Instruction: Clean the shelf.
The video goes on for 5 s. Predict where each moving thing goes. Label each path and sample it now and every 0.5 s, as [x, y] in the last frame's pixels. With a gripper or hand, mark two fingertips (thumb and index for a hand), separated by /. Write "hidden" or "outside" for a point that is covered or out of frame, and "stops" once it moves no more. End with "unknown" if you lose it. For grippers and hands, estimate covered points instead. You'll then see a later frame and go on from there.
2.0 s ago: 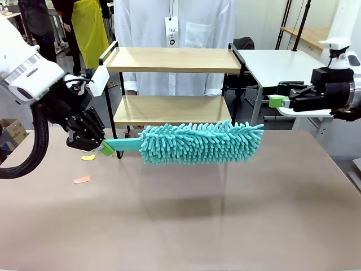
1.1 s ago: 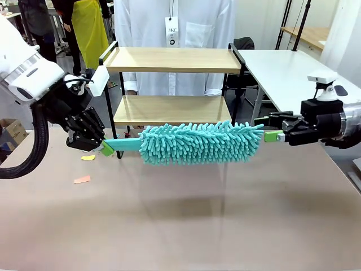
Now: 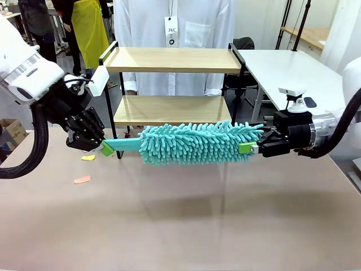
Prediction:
teal microfiber duster: [180, 145] [180, 145] [180, 145] [180, 145] [180, 146] [180, 146] [181, 145] [181, 144] [202, 97] [249, 29] [302, 16]
robot's left gripper: [110, 153]/[112, 149] [110, 153]/[111, 149] [110, 153]/[111, 150] [110, 153]/[111, 150] [104, 158]/[110, 140] [97, 141]/[103, 122] [41, 129]/[50, 107] [18, 133]/[28, 112] stops
robot's right gripper: [228, 136]/[237, 148] [223, 142]/[228, 149] [221, 142]/[225, 148] [222, 144]/[223, 146] [222, 144]/[224, 147] [222, 144]/[224, 147] [222, 145]/[224, 147] [222, 145]/[224, 147] [237, 110]/[238, 112] [294, 23]/[295, 24] [347, 20]/[344, 19]

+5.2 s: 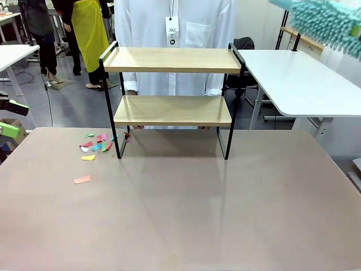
teal microfiber duster: [320, 21] [333, 51] [321, 87] [320, 88] [320, 88] [320, 87] [320, 87] [320, 87] [320, 88] [323, 85] [324, 88]
human hand on the left: [140, 120]/[142, 127] [140, 120]/[142, 127] [140, 120]/[142, 127] [140, 120]/[142, 127] [139, 120]/[140, 128] [139, 120]/[140, 128] [138, 120]/[140, 128] [139, 120]/[140, 128] [139, 120]/[141, 128] [142, 120]/[143, 128] [148, 120]/[149, 127]
human hand on the right: [203, 120]/[200, 128] [203, 120]/[200, 128] [203, 120]/[200, 128] [203, 120]/[200, 128] [232, 119]/[236, 127] [260, 95]/[258, 106] [289, 71]/[280, 85] [294, 67]/[284, 81] [293, 68]/[283, 82] [296, 66]/[287, 81] [296, 69]/[286, 84]
robot's right gripper: [360, 29]/[356, 29] outside/[360, 60] [344, 92]/[340, 91] [343, 93]/[339, 92] [343, 93]/[339, 92] [343, 93]/[339, 92] [343, 92]/[340, 92] [348, 92]/[338, 90] outside/[360, 56] outside outside

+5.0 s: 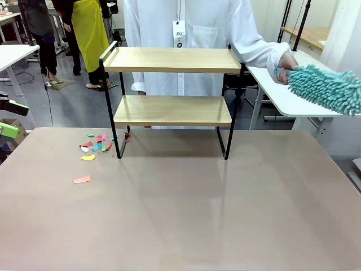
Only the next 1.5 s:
teal microfiber duster: [324, 88] [286, 100] [247, 112] [225, 120]
human hand on the left: [148, 120]/[149, 127] [144, 120]/[145, 128] [139, 121]/[140, 128] [136, 121]/[137, 129]
human hand on the right: [296, 69]/[286, 84] [265, 84]/[261, 96] [234, 99]/[235, 108] [215, 108]/[220, 115]

